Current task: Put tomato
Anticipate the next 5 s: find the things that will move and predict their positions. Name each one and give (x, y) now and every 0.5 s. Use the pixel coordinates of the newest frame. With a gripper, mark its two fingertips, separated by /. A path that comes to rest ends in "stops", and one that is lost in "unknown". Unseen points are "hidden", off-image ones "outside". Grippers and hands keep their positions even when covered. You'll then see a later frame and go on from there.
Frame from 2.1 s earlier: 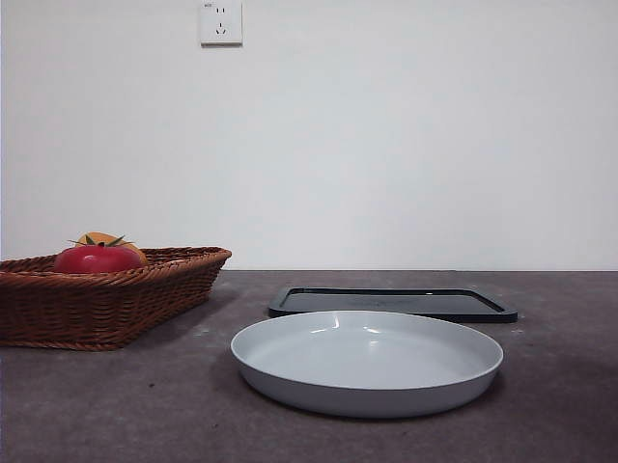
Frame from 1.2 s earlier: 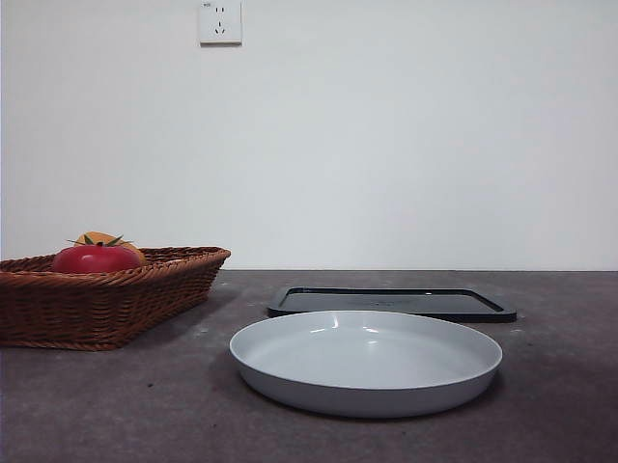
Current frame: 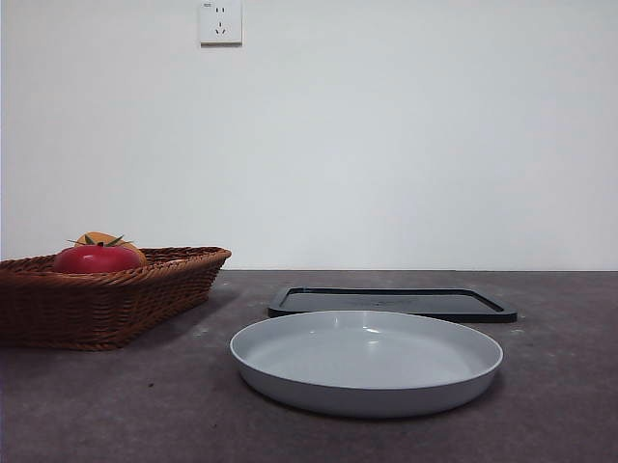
red tomato: (98, 279) (98, 279) (98, 279) (98, 279) (98, 279) (98, 279) (96, 279) (93, 279) (91, 278) (107, 241) (134, 180)
left gripper: outside outside outside outside (59, 73)/(4, 99) (103, 153)/(33, 173) (125, 210)/(53, 222) (134, 253)/(61, 259) (133, 270)/(67, 270) (144, 232)/(82, 235) (165, 167)/(103, 175)

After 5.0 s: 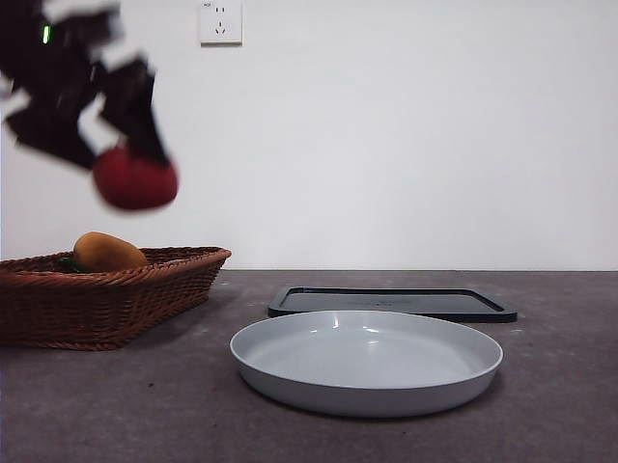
red tomato: (135, 177) (237, 126) (328, 228) (360, 312) stops
left gripper: (166, 164)/(104, 173) (269, 104)/(207, 131) (364, 209)/(298, 222) (400, 302)/(327, 295) (402, 295)/(323, 289) (372, 185)/(296, 206) (275, 19)/(198, 78) outside outside outside outside
right gripper: outside outside outside outside outside outside outside outside outside (431, 54)/(488, 126) (330, 228)/(404, 249)

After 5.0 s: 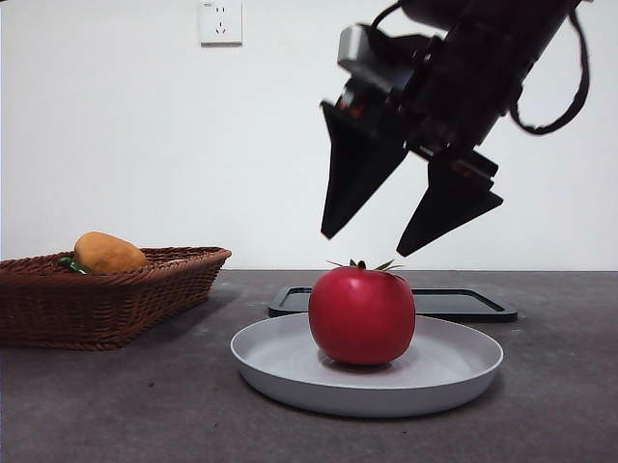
red tomato: (362, 315) (362, 315) (368, 308) (367, 237) (383, 235) (382, 276) stops
right gripper: (326, 235)/(401, 254) (305, 304)/(394, 299) (322, 318)/(400, 301) (328, 243)/(395, 233) (352, 239)/(406, 233) (352, 282)/(406, 273) (348, 276)/(409, 275) (402, 82)/(472, 100) (508, 36)/(556, 75) (596, 73)/(616, 125) (577, 52)/(599, 95)

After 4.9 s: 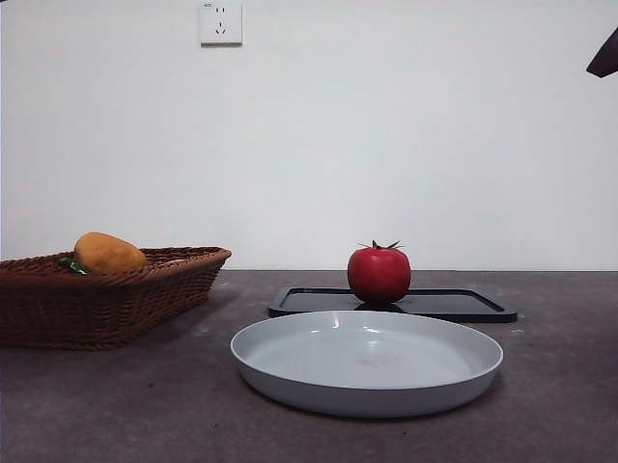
right gripper: (591, 73)/(616, 123) (543, 0)/(552, 24) (524, 0)/(532, 10) (518, 0)/(525, 5) stops

